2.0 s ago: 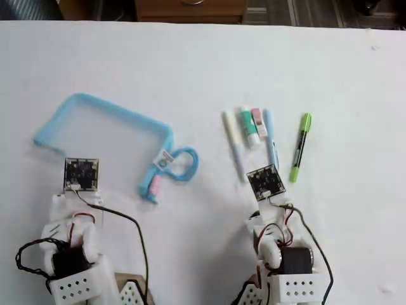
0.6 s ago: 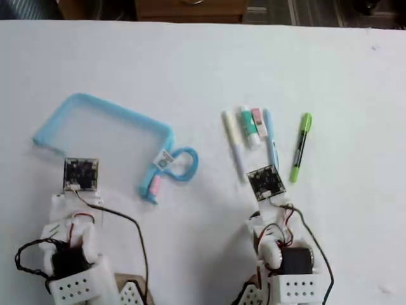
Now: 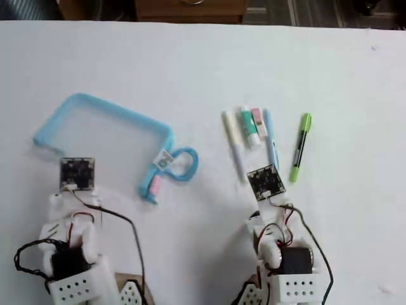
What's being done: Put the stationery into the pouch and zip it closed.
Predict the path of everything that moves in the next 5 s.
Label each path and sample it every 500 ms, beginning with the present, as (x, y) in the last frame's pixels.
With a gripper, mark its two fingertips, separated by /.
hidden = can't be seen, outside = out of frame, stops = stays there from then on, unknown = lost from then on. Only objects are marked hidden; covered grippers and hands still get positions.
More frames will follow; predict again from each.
translucent pouch with blue zipper: (108, 144) (108, 144) (108, 144) (108, 144) (108, 144) (108, 144) (107, 144) (107, 142) (111, 135) (113, 139) (113, 139)
left gripper: (78, 196)/(86, 196) (62, 172)/(69, 171) (26, 143)/(30, 142) (29, 140)/(47, 138) (32, 149)/(60, 146) (44, 153)/(62, 151) (54, 152)/(61, 151) stops
right gripper: (258, 210)/(265, 208) (258, 210)/(265, 208) (256, 170)/(263, 166) (228, 159)/(243, 152) (190, 162)/(207, 149) (171, 173)/(186, 160) (163, 172)/(174, 162) (166, 163)/(172, 159) (176, 157)/(182, 153) (195, 205)/(201, 200) (196, 205)/(207, 196)

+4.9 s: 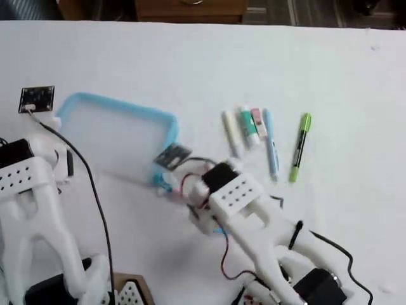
translucent pouch with blue zipper: (113, 139) (113, 139) (113, 139) (113, 139) (110, 139) (125, 119) (148, 121) (155, 133) (133, 132) (154, 162) (157, 150)
left gripper: (54, 152)/(61, 151) (54, 152)/(61, 151) (54, 152)/(61, 151) (54, 152)/(61, 151) (54, 152)/(61, 151) (44, 152)/(70, 156) (30, 136)/(59, 140) (36, 148)/(70, 144) (32, 159)/(66, 147) (31, 152)/(67, 133) (49, 123)/(78, 105)
right gripper: (195, 206)/(205, 198) (199, 202)/(216, 189) (200, 204)/(216, 191) (204, 204)/(212, 198) (206, 181)/(212, 177) (199, 128)/(206, 125) (204, 51)/(211, 48) (149, 35)/(156, 32) (125, 17)/(133, 13) (125, 44)/(132, 40) (140, 75)/(147, 71)

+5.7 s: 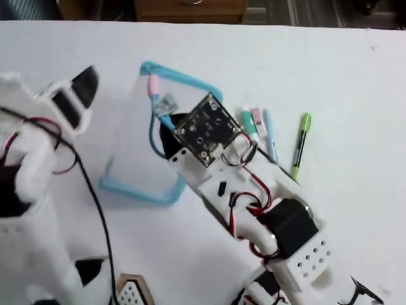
translucent pouch with blue zipper: (161, 135) (167, 136) (172, 138) (178, 138) (176, 142) (161, 151) (173, 160) (195, 177) (178, 168) (135, 162) (101, 176)
left gripper: (73, 83)/(93, 66) (119, 61)/(136, 46) (144, 65)/(160, 55) (157, 66)/(174, 55) (165, 68)/(179, 58) (150, 74)/(160, 64) (135, 81)/(144, 72) (120, 87)/(131, 78) (49, 93)/(60, 82) outside (29, 123)/(44, 118)
right gripper: (161, 119)/(167, 115) (166, 123)/(173, 118) (168, 126)/(175, 121) (170, 130)/(176, 125) (169, 133)/(175, 128) (166, 141)/(172, 137) (193, 144)/(199, 139) (214, 139)/(221, 135) (165, 136)/(172, 131) (113, 177)/(119, 171) (105, 210)/(110, 203)

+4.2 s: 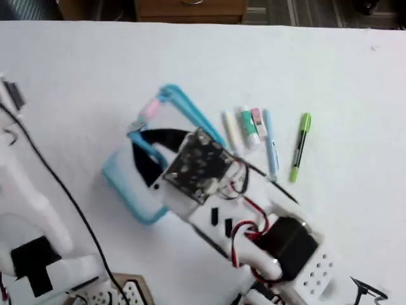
translucent pouch with blue zipper: (164, 156) (115, 166) (91, 183) (97, 182) (103, 181) (119, 198) (131, 192) (139, 178) (143, 177) (141, 179) (136, 180)
left gripper: (6, 96)/(16, 84) outside (29, 123)/(44, 118) (28, 145)/(46, 134) (27, 167)/(47, 150) (34, 173)/(53, 157) (15, 176)/(23, 162) (22, 157)/(32, 142) (58, 130)/(75, 115) (95, 115)/(114, 101) (121, 119)/(140, 110)
right gripper: (132, 136)/(138, 131) (101, 204)/(106, 198) (108, 213)/(112, 207) (115, 209)/(119, 203) (122, 204)/(126, 198) (131, 211)/(136, 205) (144, 202)/(149, 196) (151, 193)/(156, 188) (151, 195)/(156, 190) (149, 200)/(154, 195) (147, 203)/(152, 198)

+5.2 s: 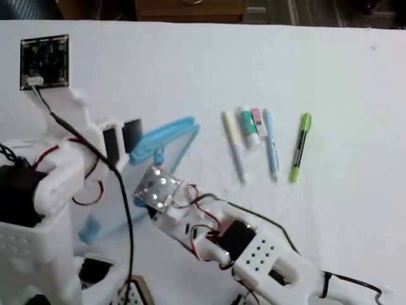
translucent pouch with blue zipper: (136, 180) (134, 179) (134, 178) (138, 175) (139, 175) (135, 176) (131, 176) (126, 177) (122, 177) (121, 180) (119, 182)
left gripper: (122, 127)/(141, 120) (128, 129)/(141, 123) (107, 115)/(135, 114) (98, 134)/(128, 134) (93, 131)/(123, 130) (102, 133)/(126, 132) (111, 135)/(129, 134) (108, 135)/(120, 135) (101, 135)/(108, 135) (92, 147)/(98, 148) (83, 156)/(89, 156)
right gripper: (147, 203)/(152, 198) (147, 203)/(152, 198) (147, 203)/(152, 198) (149, 198)/(154, 193) (149, 198)/(154, 193) (149, 198)/(154, 193) (149, 198)/(154, 193) (185, 175)/(191, 171) (231, 147)/(237, 144) (252, 146)/(259, 144) (259, 151)/(272, 142)

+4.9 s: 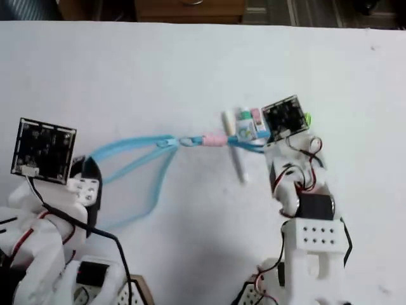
translucent pouch with blue zipper: (120, 183) (115, 180) (114, 177) (119, 173) stops
cream and lavender highlighter: (235, 147) (235, 147) (235, 147) (235, 147) hidden hidden hidden hidden hidden (217, 98) (233, 159)
left gripper: (84, 157)/(91, 158) (77, 152)/(83, 152) (77, 144)/(83, 145) (78, 138)/(84, 138) stops
right gripper: (270, 146)/(277, 144) (219, 171)/(256, 136) (210, 193)/(253, 158) (189, 229)/(220, 189) (199, 197)/(227, 169) (209, 165)/(233, 148) (218, 140)/(238, 132) (223, 138)/(236, 134) (220, 119)/(231, 116) (215, 94)/(225, 93) (227, 148)/(239, 146)

